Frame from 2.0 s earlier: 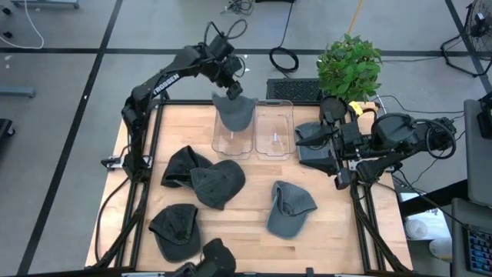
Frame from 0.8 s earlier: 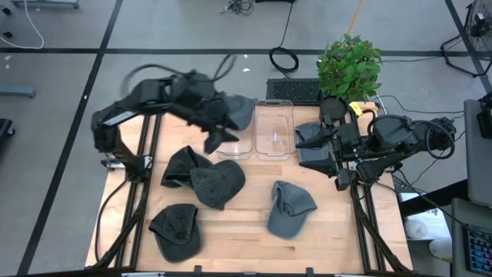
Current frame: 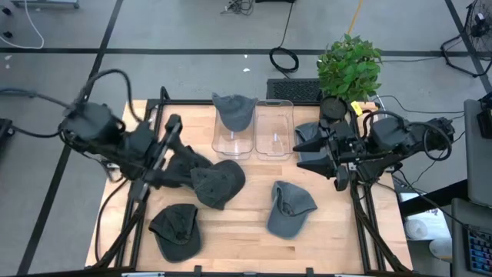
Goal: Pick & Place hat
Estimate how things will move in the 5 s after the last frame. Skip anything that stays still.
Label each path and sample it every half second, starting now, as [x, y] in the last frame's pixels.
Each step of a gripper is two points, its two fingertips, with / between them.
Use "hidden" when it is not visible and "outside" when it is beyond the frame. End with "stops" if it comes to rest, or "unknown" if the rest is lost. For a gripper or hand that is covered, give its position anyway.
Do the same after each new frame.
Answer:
robot's left gripper: [204, 163]/[196, 181] [209, 164]/[204, 184] [200, 159]/[197, 176] [194, 155]/[192, 169] [194, 156]/[193, 169] [194, 155]/[193, 169] [194, 156]/[192, 170] stops
robot's right gripper: [296, 164]/[293, 150] [309, 182]/[299, 167] [313, 188]/[301, 173] [301, 182]/[295, 166] [293, 190]/[290, 176] [282, 221]/[280, 207] [272, 223]/[269, 211] [267, 211]/[262, 200] [272, 221]/[265, 211] [274, 216]/[267, 208] [274, 215]/[269, 210]

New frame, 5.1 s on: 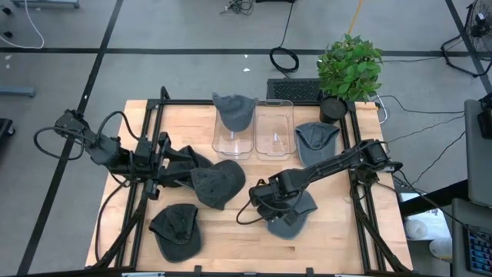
blue-gray baseball cap: [291, 209] [289, 208] [285, 188] [277, 158] [271, 125] [265, 96] [256, 96] [249, 104] [250, 118] [251, 131] [249, 138]
robot's left gripper: [193, 159]/[190, 172] [192, 158]/[189, 171] [192, 157]/[190, 170] [192, 150]/[191, 163] [193, 141]/[194, 152] [194, 135]/[195, 145] [195, 132]/[196, 142] [193, 126]/[193, 135] [194, 128]/[192, 132] [194, 134]/[186, 130] [203, 147]/[193, 141]
robot's right gripper: [273, 215]/[269, 211] [271, 207]/[270, 207] [273, 190]/[273, 189] [273, 162]/[272, 162] [263, 133]/[263, 133] [258, 106]/[258, 106] [251, 104]/[251, 104] [263, 119]/[263, 119] [280, 138]/[280, 138] [278, 144]/[278, 144] [267, 152]/[267, 152]

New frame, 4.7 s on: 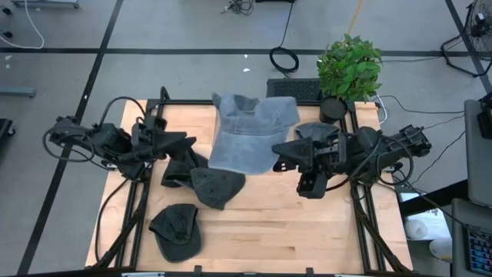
blue-gray baseball cap: [251, 136] [247, 138] [245, 137] [243, 136] [234, 135] [237, 125] [242, 127] [231, 125] [224, 122] [224, 124] [230, 130]
robot's left gripper: [197, 140]/[188, 135] [210, 152]/[200, 145] [220, 157]/[209, 152] [216, 153]/[209, 150] [208, 153]/[208, 153] [211, 147]/[211, 147] [224, 150]/[224, 150] [215, 152]/[215, 152] [216, 153]/[216, 153] [213, 155]/[213, 155] [221, 159]/[221, 159]
robot's right gripper: [273, 148]/[273, 148] [265, 152]/[265, 152] [264, 152]/[264, 152] [264, 153]/[264, 153] [259, 153]/[261, 153] [266, 153]/[273, 145] [288, 139]/[297, 126] [291, 138]/[293, 126] [272, 136]/[270, 126] [260, 135]/[258, 125] [260, 147]/[254, 134]

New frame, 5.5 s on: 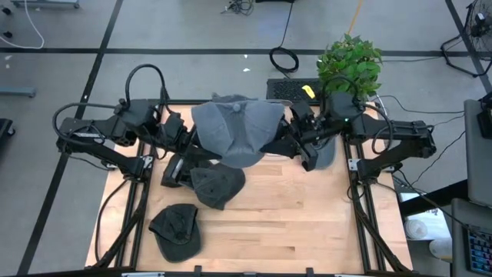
blue-gray baseball cap: [238, 132] [244, 132] [258, 156] [260, 176] [252, 178] [246, 181] [247, 181] [248, 181] [248, 182] [246, 181] [251, 170]
robot's left gripper: [224, 154]/[224, 154] [224, 142]/[221, 151] [208, 129]/[198, 145] [204, 125]/[193, 139] [209, 127]/[197, 140] [227, 143]/[218, 151] [243, 157]/[235, 162] [254, 159]/[249, 164] [248, 174]/[243, 179] [249, 172]/[248, 172] [241, 149]/[240, 149]
robot's right gripper: [261, 150]/[258, 146] [265, 151]/[265, 151] [277, 173]/[277, 173] [285, 190]/[285, 190] [274, 193]/[274, 193] [273, 194]/[273, 194] [273, 192]/[273, 192] [275, 193]/[275, 193] [275, 193]/[275, 193] [275, 193]/[275, 193] [273, 188]/[269, 185]

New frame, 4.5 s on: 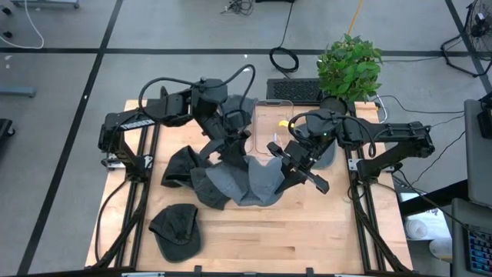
blue-gray baseball cap: [246, 181] [251, 170] [247, 137] [243, 118] [233, 113] [227, 110] [229, 111] [232, 117] [233, 120] stops
robot's left gripper: [249, 172]/[248, 172] [241, 149]/[240, 149] [233, 113]/[232, 113] [235, 92]/[234, 92] [231, 94]/[231, 94] [230, 104]/[230, 105] [229, 109]/[229, 109] [231, 109]/[231, 109] [239, 113]/[239, 114] [238, 111]/[238, 112] [234, 96]/[233, 108]
robot's right gripper: [275, 193]/[275, 193] [273, 188]/[269, 185] [275, 187]/[270, 181] [271, 161]/[270, 154] [283, 152]/[282, 145] [278, 148]/[277, 141] stops

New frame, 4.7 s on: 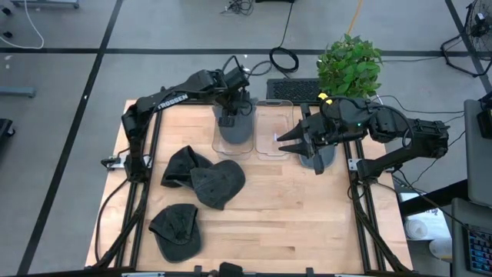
robot's left gripper: [237, 105]/[236, 110] [231, 89]/[232, 103] [218, 87]/[222, 99] [191, 110]/[188, 120] [171, 125]/[166, 135] [170, 129]/[166, 137] [171, 128]/[167, 135] [171, 127]/[167, 134] [169, 132]/[164, 140] [167, 136]/[161, 145] [166, 139]/[158, 148]
robot's right gripper: [278, 148]/[277, 141] [278, 149]/[277, 142] [278, 147]/[276, 140] [288, 175]/[280, 160] [282, 165]/[280, 146] [304, 174]/[305, 154] [327, 178]/[326, 158] [334, 179]/[332, 162] [334, 174]/[330, 159] [334, 167]/[331, 152] [334, 163]/[332, 150]

